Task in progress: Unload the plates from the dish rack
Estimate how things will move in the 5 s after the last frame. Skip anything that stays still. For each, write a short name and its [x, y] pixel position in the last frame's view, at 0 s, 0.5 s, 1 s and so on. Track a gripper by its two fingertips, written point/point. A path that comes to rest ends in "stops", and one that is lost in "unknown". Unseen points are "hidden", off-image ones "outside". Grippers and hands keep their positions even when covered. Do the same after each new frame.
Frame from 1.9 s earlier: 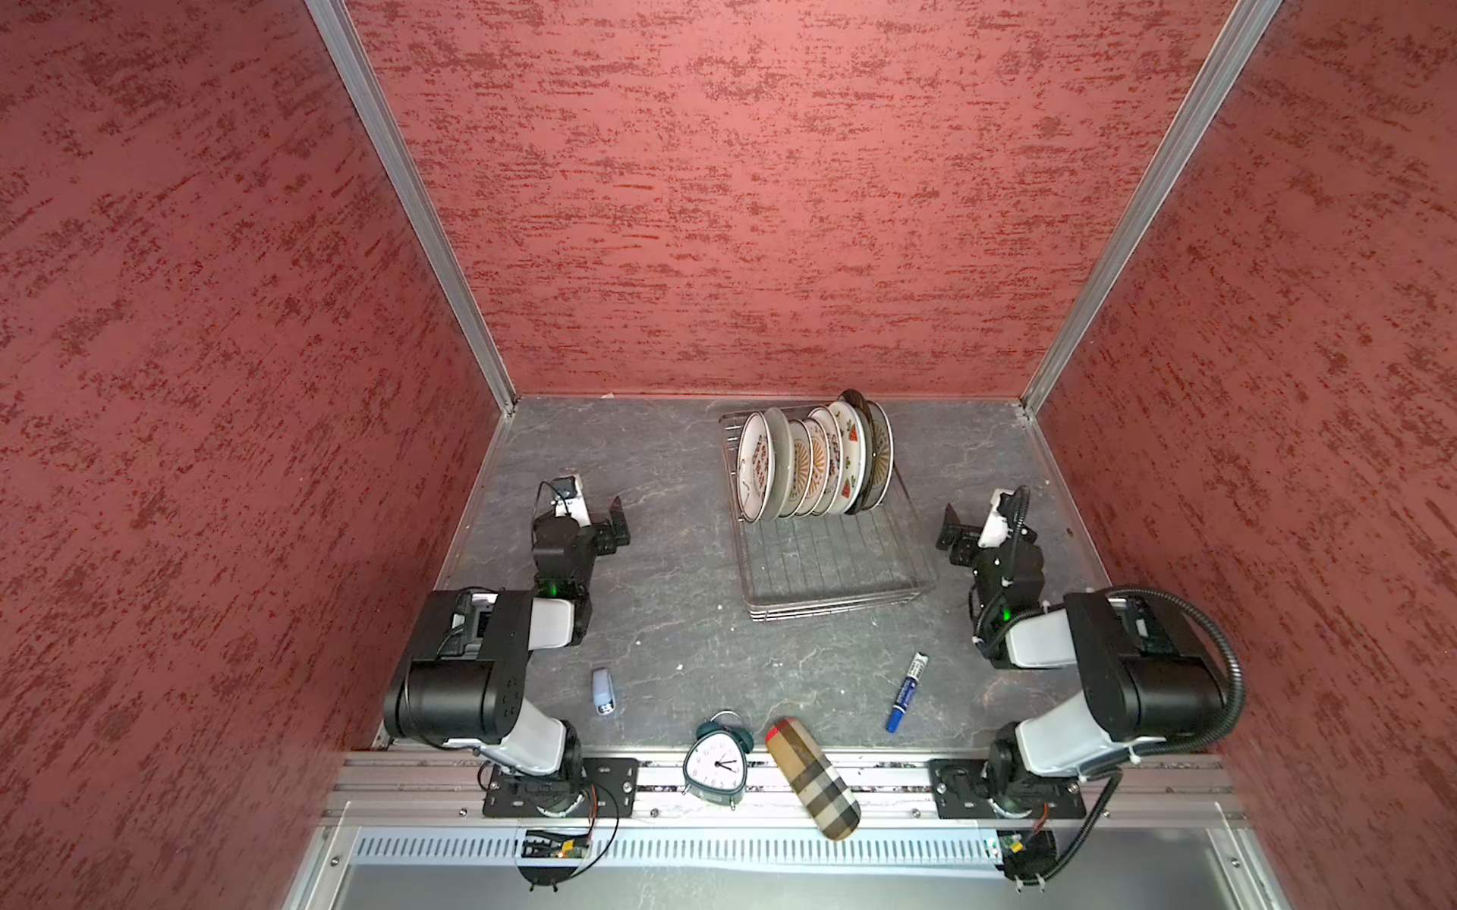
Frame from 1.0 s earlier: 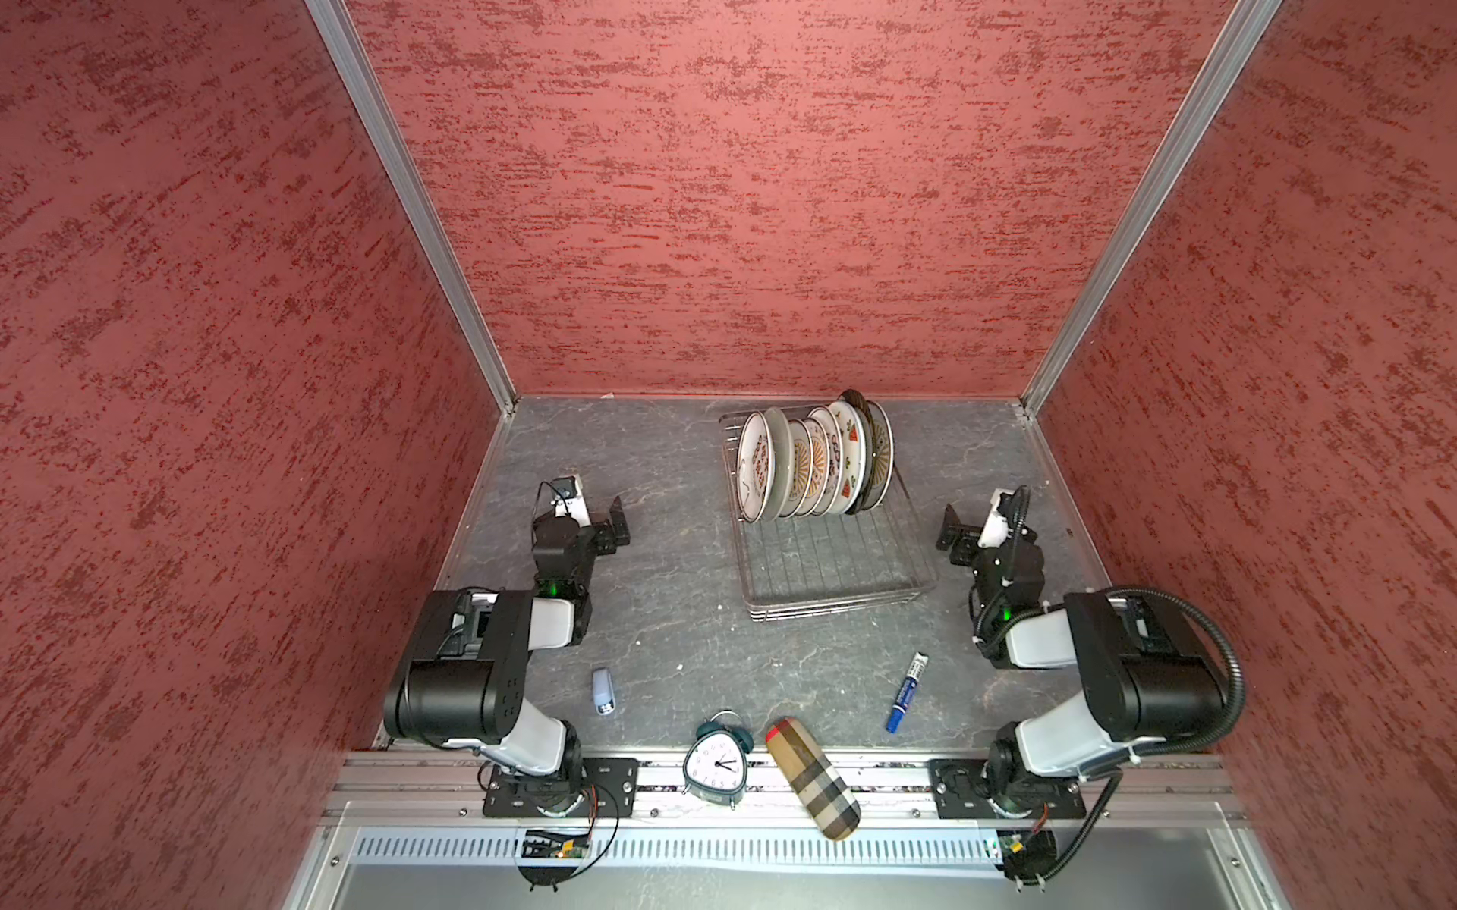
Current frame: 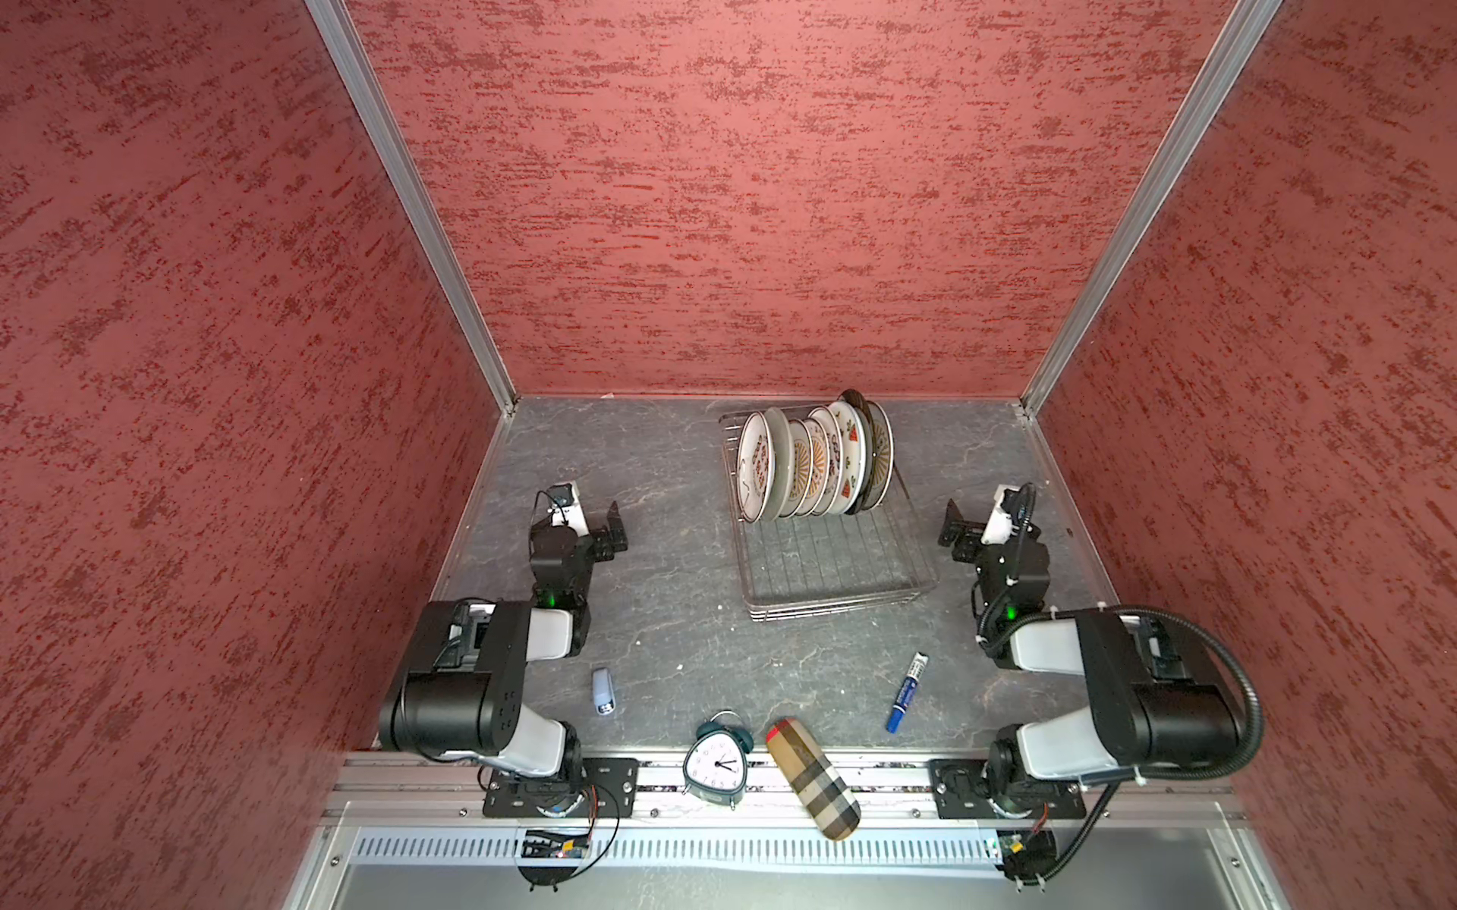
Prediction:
robot's left gripper: [559, 511]/[613, 504] [548, 487]/[603, 475] [555, 504]/[584, 484] [627, 485]/[655, 480] [690, 475]/[727, 483] [735, 475]/[780, 486] [734, 474]/[781, 483] [737, 477]/[784, 485] [736, 480]/[784, 489] stops
robot's right gripper: [952, 501]/[1007, 510] [991, 471]/[1047, 485] [1002, 499]/[1044, 516] [961, 441]/[1002, 462] [892, 418]/[935, 426] [862, 420]/[884, 420] [866, 426]/[879, 426] stops

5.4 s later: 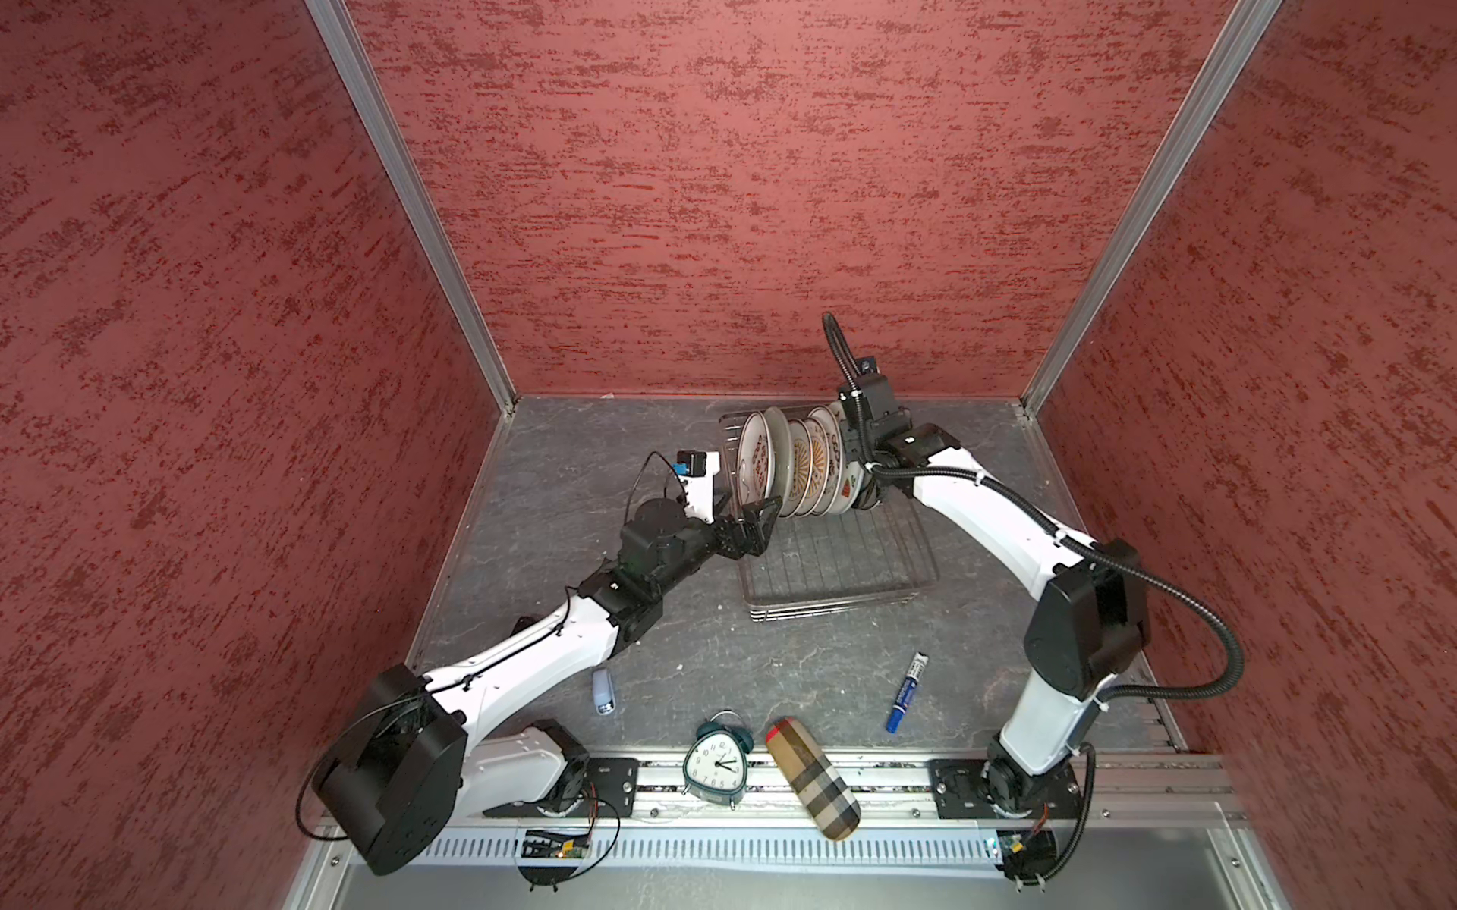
cream plate with dark striped rim: [863, 450] [877, 429] [897, 444] [900, 486] [849, 520] [827, 531] [811, 532] [806, 526] [805, 523] [803, 522] [789, 532]
robot's left gripper: [733, 489]/[779, 500] [732, 491]/[777, 501] [728, 491]/[773, 500] [721, 514]/[764, 523] [712, 554]/[758, 558] [728, 559]/[766, 558] [749, 552]/[770, 548] [754, 544]/[759, 543] [753, 538]/[756, 536] [754, 536]/[756, 534] [743, 546]/[744, 545]
robot's right gripper: [875, 421]/[880, 420] [903, 400]/[908, 399] [944, 415]/[950, 415] [931, 478]/[937, 479] [884, 511]/[888, 511] [870, 524]/[873, 526] [854, 532]/[855, 534] [849, 528]/[850, 530] [845, 524]/[847, 526] [838, 521]/[845, 530] [822, 515]/[837, 531]

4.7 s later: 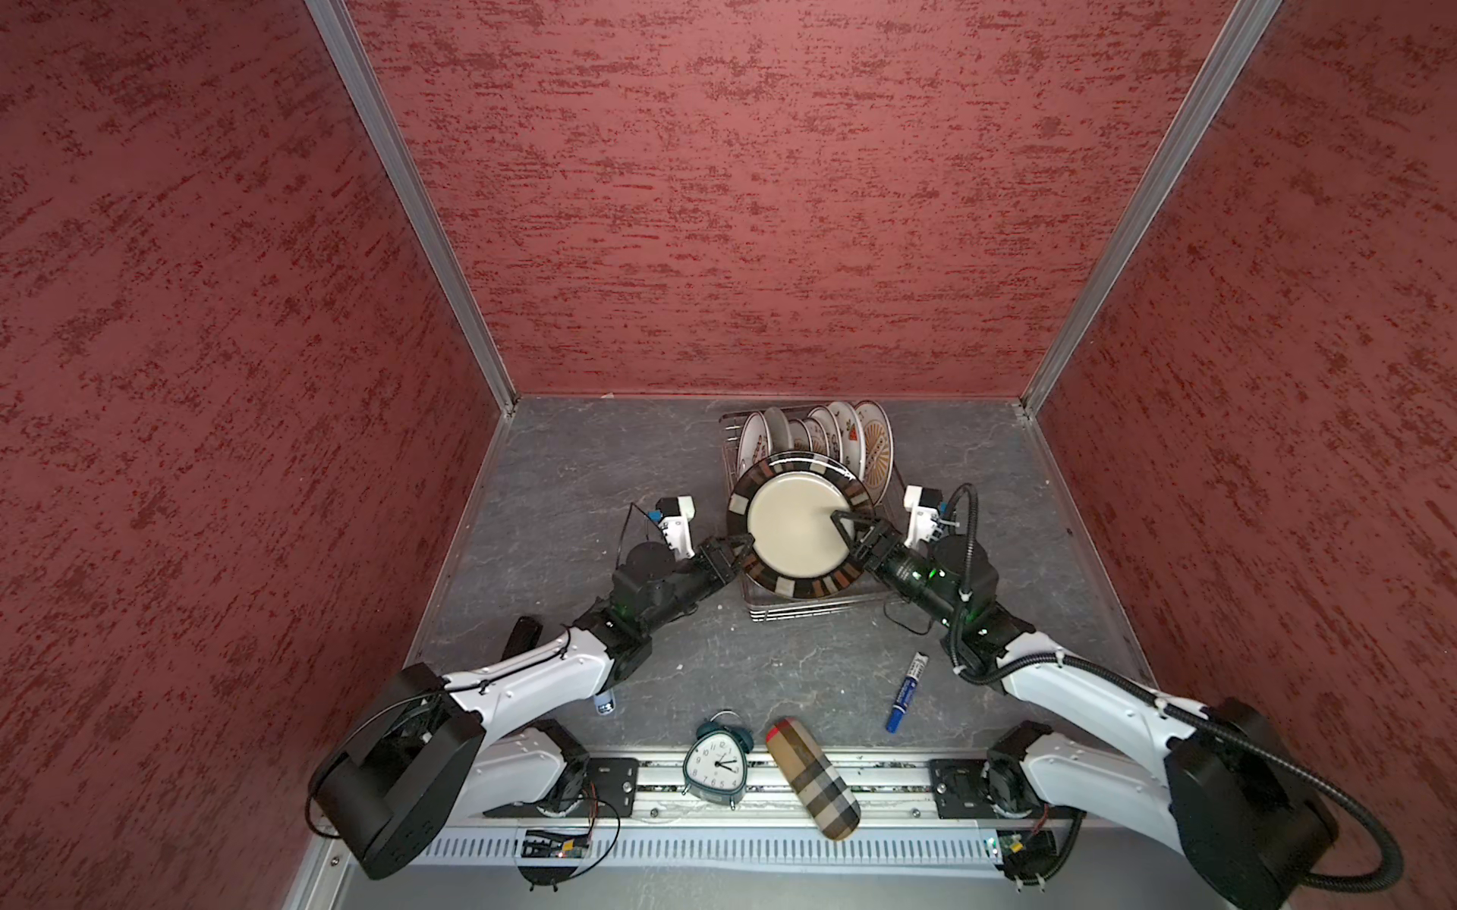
cream plate with dark striped rim: [801, 526] [781, 537] [749, 530] [715, 521] [665, 512] [634, 526] [610, 534] [597, 531] [589, 517] [586, 501] [586, 497]
robot's left gripper: [751, 539]/[752, 538] [733, 549]/[734, 548] [700, 547]/[701, 545] [667, 544]/[669, 542] [629, 541]/[630, 539] [599, 557]/[599, 554] [581, 570]/[581, 567] [573, 564]/[574, 561] [565, 551]/[565, 548] [564, 535]/[564, 527] [565, 529]/[566, 516]
robot's right gripper: [832, 515]/[844, 531] [815, 518]/[830, 531] [816, 516]/[829, 523] [819, 516]/[837, 514] [767, 537]/[797, 516] [706, 548]/[741, 520] [675, 555]/[711, 525] [664, 566]/[699, 536] [658, 566]/[693, 535] [649, 556]/[685, 526] [647, 551]/[684, 522]

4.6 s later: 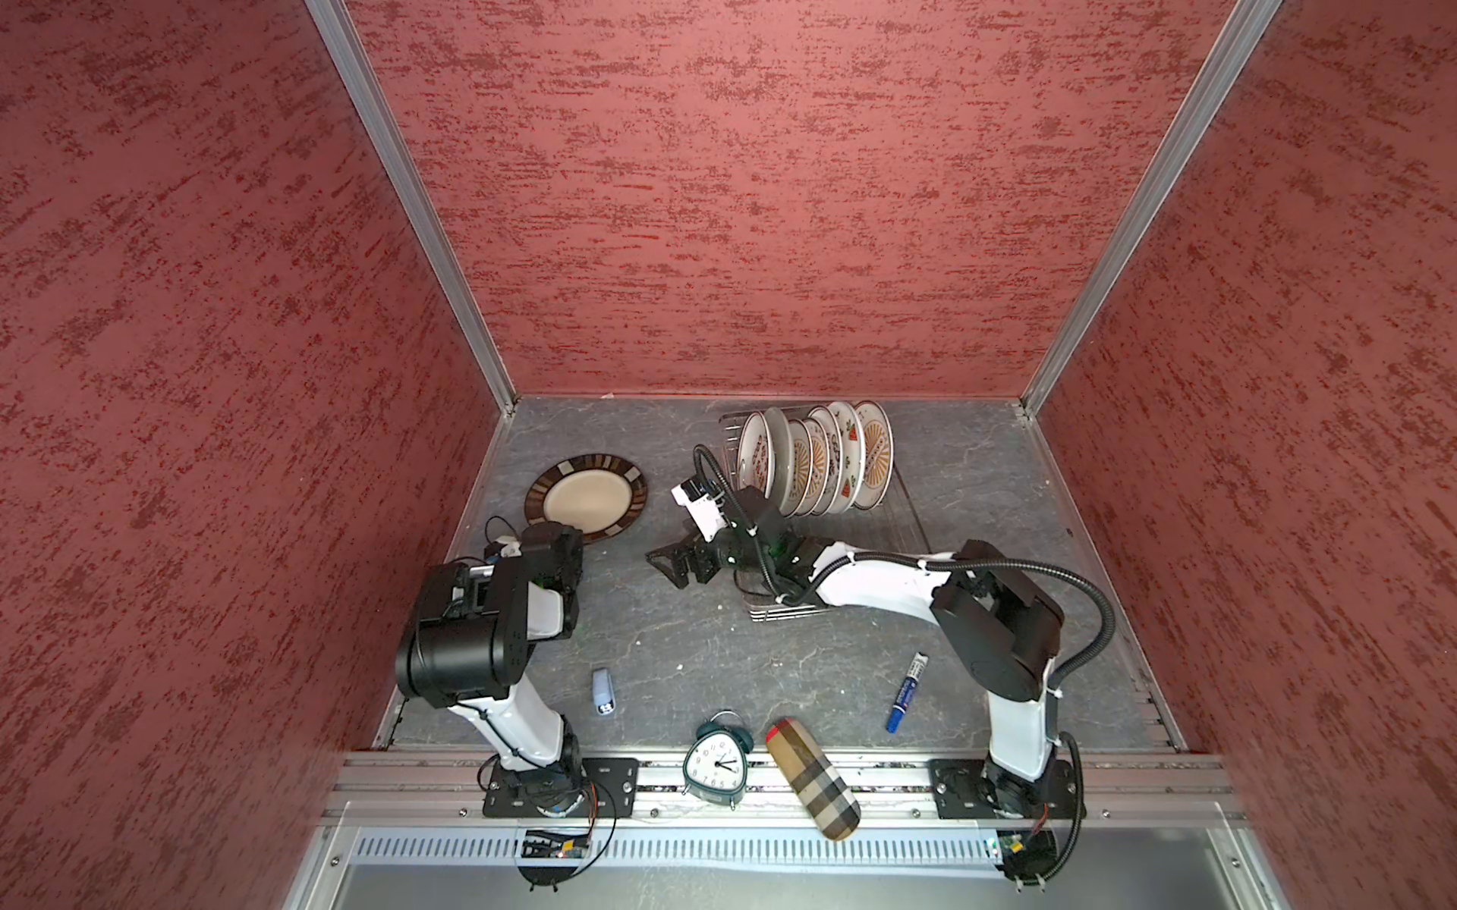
robot's left gripper: [565, 534]/[565, 525] [564, 531]/[565, 516] [560, 536]/[563, 505] [550, 546]/[553, 502] [543, 546]/[546, 503] [557, 531]/[568, 497] [632, 529]/[655, 521] [707, 537]/[735, 553] [730, 544]/[760, 567] [746, 534]/[779, 557] [751, 530]/[787, 547]
robot's right gripper: [648, 556]/[684, 525] [647, 552]/[684, 522] [647, 551]/[684, 522] [646, 558]/[683, 528] [648, 578]/[684, 542] [680, 579]/[715, 537] [737, 539]/[778, 505] [807, 500]/[851, 482] [828, 499]/[871, 490] [842, 501]/[885, 491] [831, 474]/[861, 470]

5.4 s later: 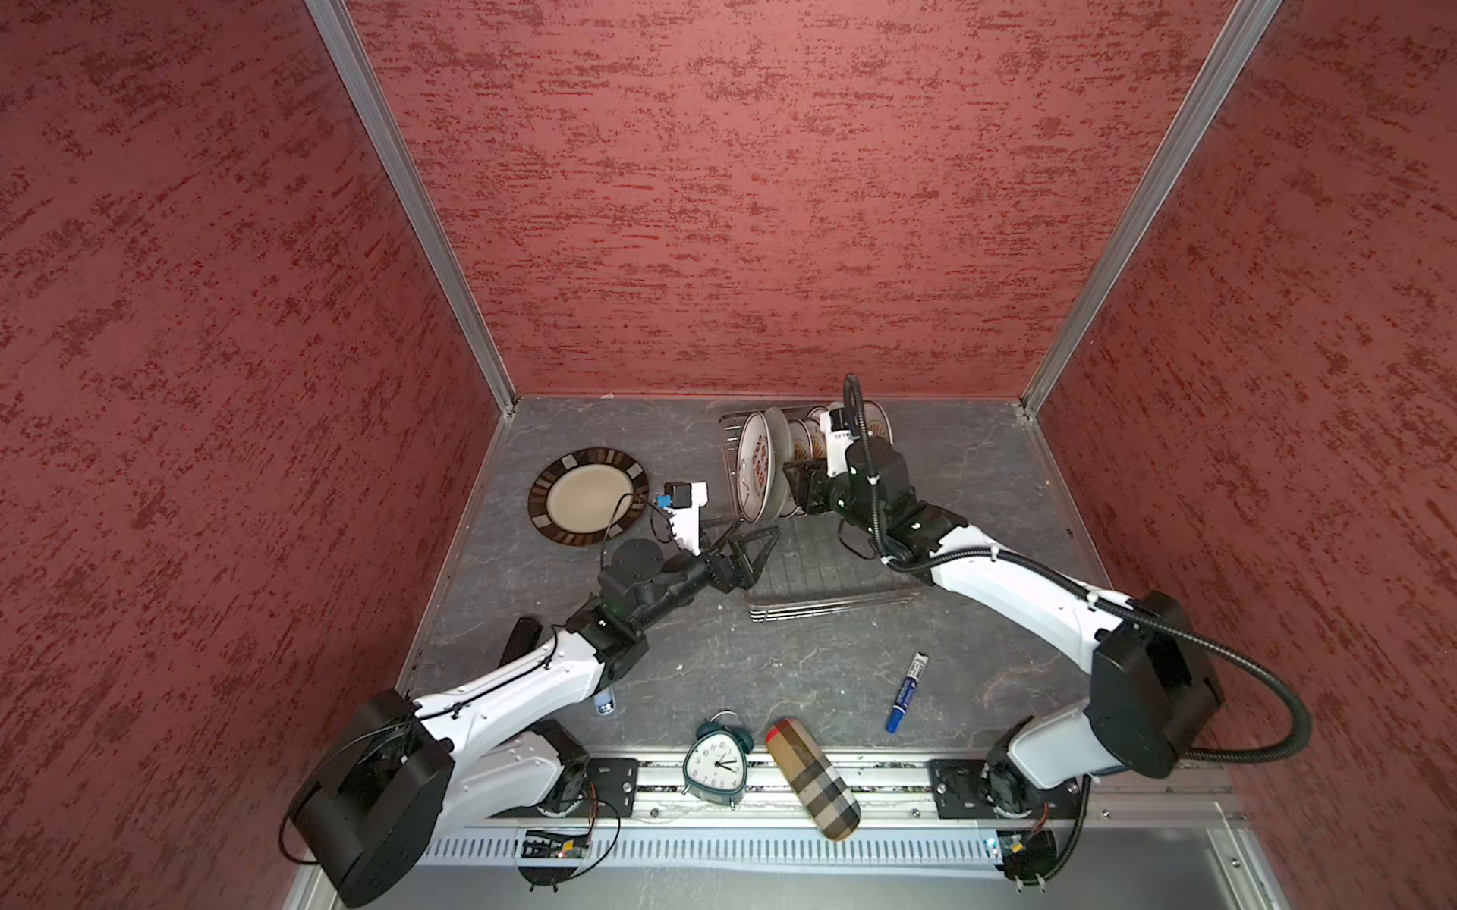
plain off-white plate: [776, 464] [776, 464] [776, 464] [776, 464] [780, 466] [799, 473] [819, 492] [826, 518] [814, 528] [805, 534] [802, 533]
robot's left gripper: [740, 518]/[777, 530] [731, 517]/[769, 527] [711, 519]/[750, 527] [692, 529]/[733, 532] [694, 533]/[734, 535] [696, 531]/[734, 532] [706, 533]/[741, 536] [719, 542]/[753, 549] [732, 547]/[763, 548] [751, 537]/[766, 533] [762, 531]/[766, 528]
robot's right gripper: [787, 465]/[813, 462] [781, 458]/[798, 457] [787, 453]/[800, 453] [790, 452]/[797, 453] [788, 447]/[795, 446] [817, 440]/[823, 440] [855, 464]/[862, 463] [875, 490]/[881, 490] [861, 497]/[865, 498] [844, 502]/[847, 503] [842, 503]/[845, 504]

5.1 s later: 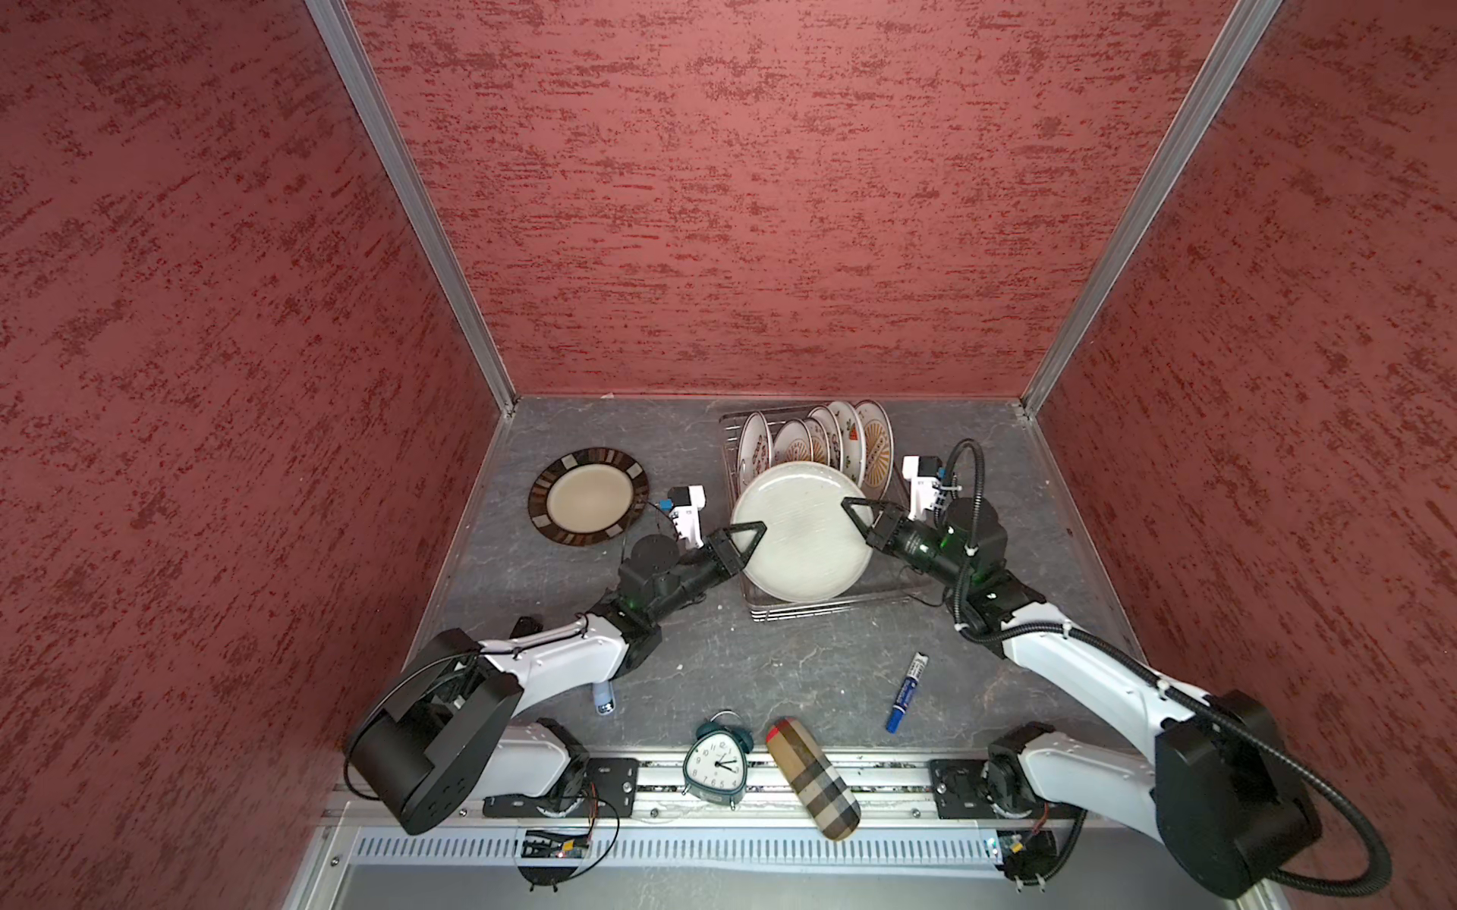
plain off-white plate: [801, 532] [805, 535] [798, 542] [783, 553] [769, 553] [739, 545] [707, 538] [666, 524] [623, 517] [599, 519] [590, 514]
robot's left gripper: [762, 530]/[765, 527] [765, 531]/[768, 529] [756, 546]/[759, 544] [740, 547]/[743, 545] [728, 550]/[730, 548] [698, 547]/[700, 545] [665, 544]/[667, 541] [628, 537]/[629, 533] [591, 544]/[591, 539] [570, 544]/[571, 539] [560, 537]/[562, 532]
robot's right gripper: [841, 502]/[844, 503] [837, 503]/[844, 505] [817, 507]/[838, 507] [816, 511]/[836, 507] [820, 517]/[840, 510] [808, 539]/[827, 519] [793, 553]/[818, 520] [758, 572]/[792, 534] [692, 574]/[730, 535] [663, 573]/[701, 539] [657, 572]/[697, 540]

